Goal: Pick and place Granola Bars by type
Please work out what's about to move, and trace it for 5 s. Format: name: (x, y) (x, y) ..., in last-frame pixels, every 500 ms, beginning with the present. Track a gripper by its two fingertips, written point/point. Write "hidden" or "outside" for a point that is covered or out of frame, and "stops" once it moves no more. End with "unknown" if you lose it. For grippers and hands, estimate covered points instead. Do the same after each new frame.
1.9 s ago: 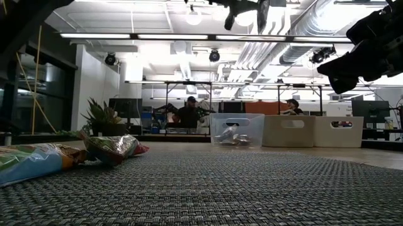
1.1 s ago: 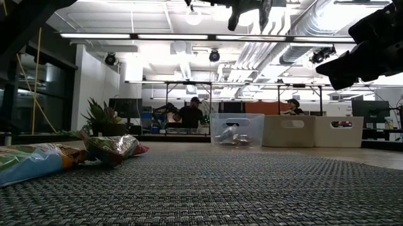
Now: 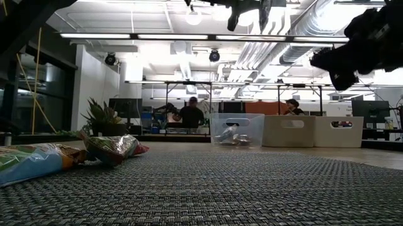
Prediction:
robot's left gripper: (269, 2)/outside (269, 2)/outside outside outside outside outside outside outside outside outside (223, 8)/outside
robot's right gripper: (312, 60)/(311, 61) (303, 34)/(302, 43) (273, 6)/(269, 22) outside/(257, 8) outside/(247, 8) outside/(247, 2) outside/(248, 0) outside outside outside outside

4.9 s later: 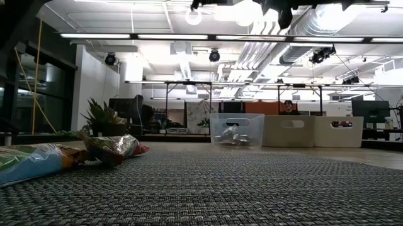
silver wrapped granola bar: (265, 4) (288, 30) (301, 59) (311, 88) (321, 117) hidden hidden hidden hidden hidden hidden
robot's left gripper: (226, 0)/outside (198, 32)/(212, 24) (175, 38)/(188, 36) (149, 24)/(163, 22) (150, 23)/(161, 20) (149, 23)/(161, 20) (150, 23)/(161, 20) (155, 23)/(165, 17) (165, 17)/(174, 6) (173, 12)/(184, 0) (178, 15)/(191, 3)
robot's right gripper: outside (277, 25)/(278, 27) (295, 77)/(297, 78) (305, 109)/(307, 109) (312, 123)/(315, 123) (308, 122)/(317, 122) (296, 85)/(304, 88) (303, 35)/(304, 36) outside outside outside

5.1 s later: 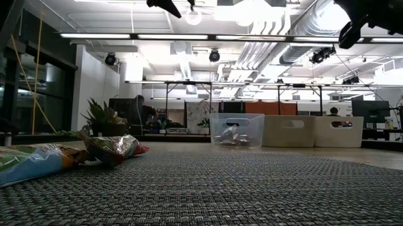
robot's left gripper: (179, 17)/(192, 5) (185, 14)/(198, 2) (184, 15)/(198, 4) (187, 19)/(200, 8) (187, 19)/(200, 8) (184, 22)/(197, 13) (175, 40)/(192, 35) (134, 47)/(163, 45) (88, 41)/(129, 36) (68, 59)/(115, 51) (107, 107)/(156, 96)
robot's right gripper: outside (317, 32)/(317, 32) (316, 29)/(316, 29) (311, 33)/(311, 33) (315, 46)/(315, 46) (321, 53)/(321, 53) stops

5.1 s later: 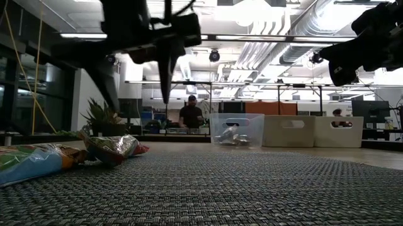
red and green granola bar: (115, 149) (115, 149) (115, 149) (115, 149) (114, 149) (113, 149) (118, 142) (133, 138) (196, 99) hidden hidden
robot's left gripper: (116, 109)/(163, 100) (98, 134)/(151, 132) (88, 163)/(146, 165) (90, 165)/(147, 166) (97, 165)/(136, 167) (101, 165)/(131, 167) (108, 154)/(129, 156) (125, 147)/(139, 148) (191, 115)/(204, 112) (251, 41)/(260, 34) outside

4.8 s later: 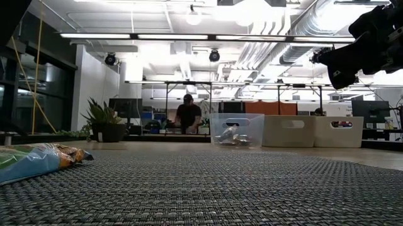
red and green granola bar: hidden hidden hidden (273, 54) (275, 87) (270, 96) (274, 103) (276, 111) (276, 112) hidden hidden
robot's left gripper: outside outside outside (275, 56)/(278, 50) (274, 92)/(278, 87) (269, 98)/(273, 94) (274, 106)/(278, 102) (276, 114)/(281, 110) (273, 119)/(282, 110) (273, 120)/(284, 108) (269, 87)/(279, 73)

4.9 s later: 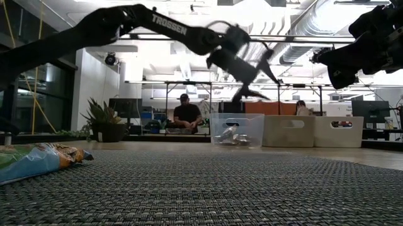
blue and green granola bar: (35, 161) (35, 161) (35, 161) (35, 161) (35, 161) (35, 161) (35, 161) (35, 161) (36, 160) (38, 154) (40, 148)
robot's left gripper: (271, 99)/(281, 86) (268, 11)/outside outside outside outside outside outside outside/(54, 58) outside/(24, 147) outside outside

